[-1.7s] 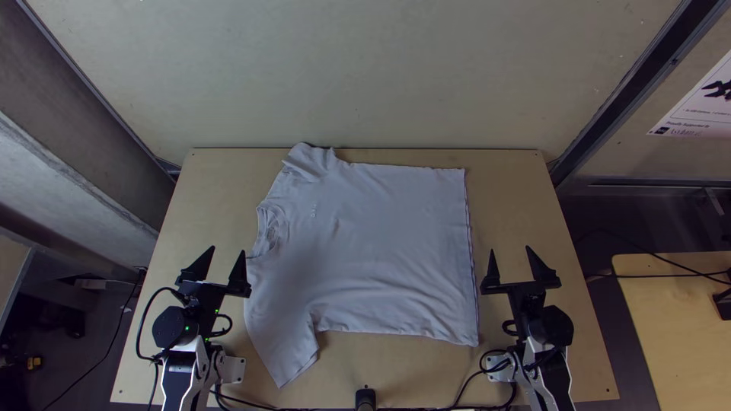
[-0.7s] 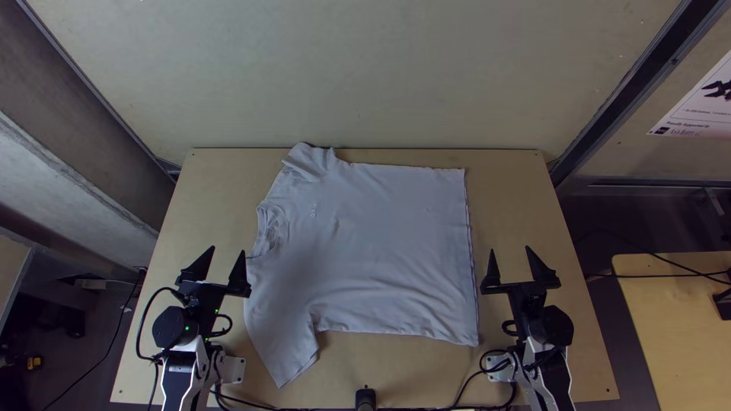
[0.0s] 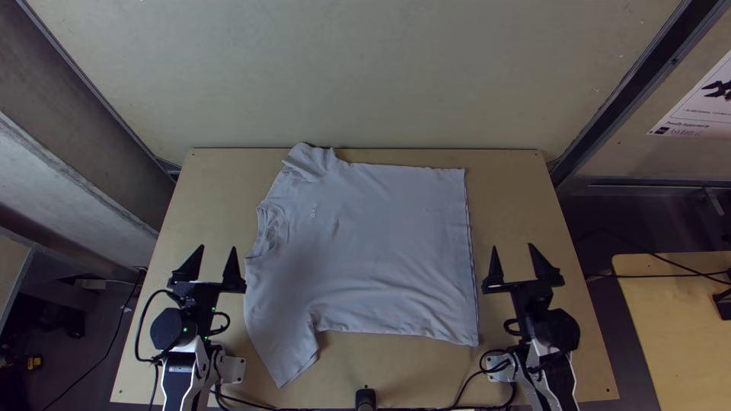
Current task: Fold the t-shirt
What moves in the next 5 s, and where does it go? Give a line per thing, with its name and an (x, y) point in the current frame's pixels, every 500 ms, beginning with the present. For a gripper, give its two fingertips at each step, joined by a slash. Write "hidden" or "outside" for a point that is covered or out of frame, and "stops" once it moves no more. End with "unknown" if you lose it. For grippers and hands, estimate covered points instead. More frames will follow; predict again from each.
robot's left gripper: (205, 246)/(240, 248) (187, 215)/(227, 218) (172, 136)/(215, 140) (202, 109)/(239, 109) (235, 118)/(266, 115) (262, 139)/(289, 137) (269, 157)/(295, 155) stops
robot's right gripper: (491, 246)/(529, 242) (518, 219)/(564, 216) (523, 148)/(573, 144) (493, 103)/(534, 103) (475, 102)/(508, 108) (472, 119)/(500, 127) (467, 130)/(493, 139) (466, 132)/(493, 141) (464, 140)/(490, 149) (452, 156)/(477, 165) (447, 167)/(471, 175)

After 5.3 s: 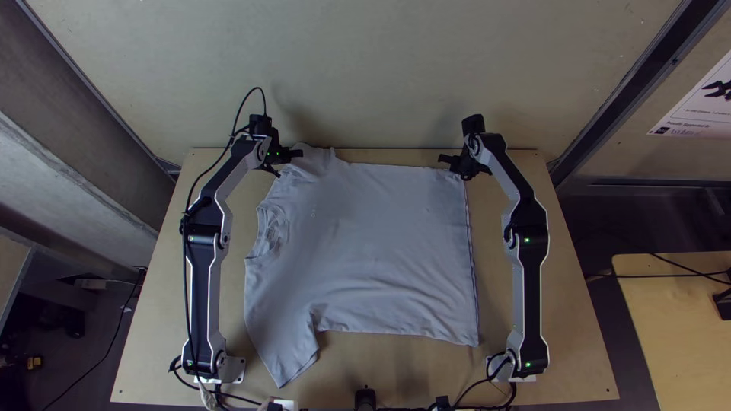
robot's left gripper: (273, 156)/(298, 154) (274, 137)/(278, 136) (269, 134)/(269, 134) (265, 141)/(265, 141) (262, 164)/(262, 164) (245, 193)/(268, 190) (260, 212)/(260, 212) (245, 221)/(272, 219) (231, 215)/(262, 215) (236, 258)/(268, 262) (238, 310)/(272, 317)
robot's right gripper: (445, 168)/(471, 174) (445, 157)/(470, 162) (446, 141)/(472, 146) (447, 142)/(474, 145) (449, 162)/(477, 165) (449, 182)/(478, 184) (450, 203)/(479, 205) (455, 212)/(484, 214) (475, 190)/(508, 195) (497, 200)/(533, 209) (494, 211)/(531, 220)

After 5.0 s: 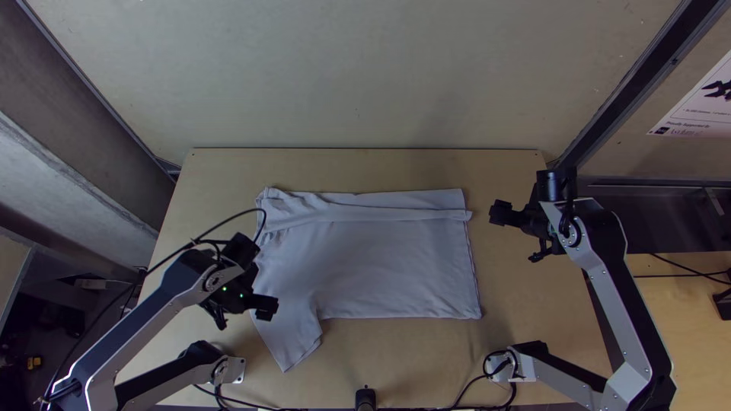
light grey t-shirt: (359, 259) (359, 259) (359, 259) (359, 259) (359, 259) (359, 259) (359, 258) (359, 253) (360, 240) (360, 232) (360, 226)
robot's left gripper: (238, 310)/(272, 317) (244, 327)/(277, 334) (247, 331)/(279, 339) (255, 327)/(285, 337) (257, 325)/(287, 335) (257, 325)/(287, 334) (258, 317)/(288, 324) (262, 298)/(262, 298) (243, 275)/(243, 275) (244, 258)/(244, 258) (248, 230)/(248, 230)
robot's right gripper: (494, 211)/(531, 220) (488, 220)/(522, 229) (482, 231)/(516, 241) (467, 270)/(499, 278) (462, 306)/(495, 309) (462, 311)/(494, 314) (457, 314)/(489, 314) (462, 296)/(494, 298) (464, 273)/(496, 276) (461, 247)/(492, 251) (456, 218)/(486, 222)

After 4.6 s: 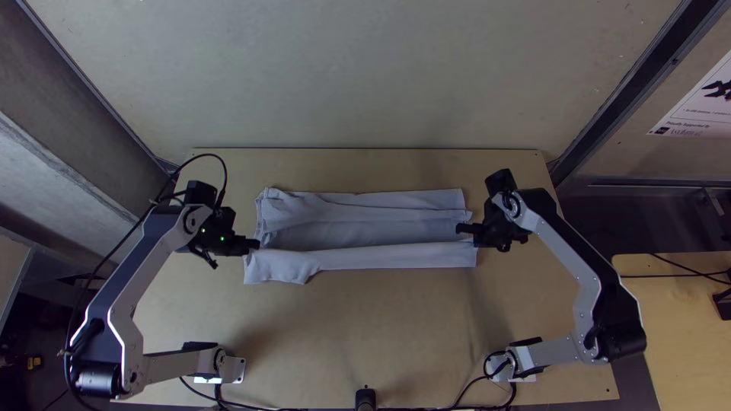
light grey t-shirt: (360, 231) (360, 225) (361, 220) (361, 220) (361, 220) (361, 220) (361, 220) (361, 220) (364, 220) (363, 220) (296, 222)
robot's left gripper: (245, 252)/(245, 252) (249, 224)/(249, 224) (257, 202)/(257, 202) (251, 202)/(277, 202) (249, 197)/(273, 191) (240, 214)/(257, 201) (246, 226)/(261, 214) (262, 222)/(276, 210) (283, 220)/(303, 213) (270, 220)/(293, 214) (202, 223)/(229, 218)
robot's right gripper: (460, 242)/(491, 246) (456, 213)/(486, 218) (452, 204)/(481, 208) (451, 204)/(478, 208) (461, 196)/(489, 202) (474, 183)/(504, 190) (471, 196)/(502, 203) (468, 202)/(499, 209) stops

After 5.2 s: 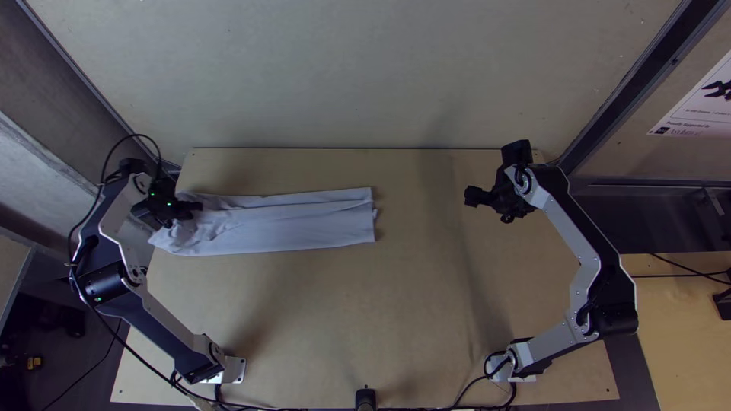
light grey t-shirt: (268, 223) (268, 221) (267, 219) (275, 218) (294, 219) (299, 218) stops
robot's left gripper: (174, 219)/(203, 216) (147, 210)/(179, 214) (176, 184)/(209, 197) (226, 183)/(256, 199) (273, 188)/(300, 205) (308, 196)/(334, 212) (367, 205)/(394, 209) (342, 183)/(370, 187) (242, 128)/(280, 131) (156, 148)/(204, 151) (135, 215)/(187, 220)
robot's right gripper: (467, 203)/(497, 210) (467, 201)/(498, 209) (477, 208)/(507, 217) (488, 210)/(518, 221) (492, 216)/(522, 227) (491, 223)/(520, 235) (491, 236)/(520, 248) (509, 196)/(541, 207) (535, 137)/(579, 141) (562, 145)/(616, 142) (569, 218)/(627, 216)

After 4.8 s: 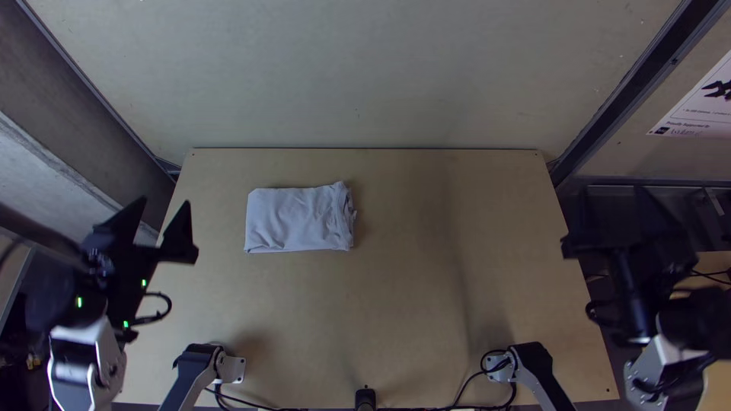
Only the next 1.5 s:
robot's left gripper: (144, 192)/(194, 196) (143, 236)/(192, 236) (177, 240)/(218, 238) (194, 249)/(231, 249)
robot's right gripper: (579, 182)/(638, 181) (556, 250)/(610, 250) (507, 245)/(547, 244) (504, 247)/(541, 248)

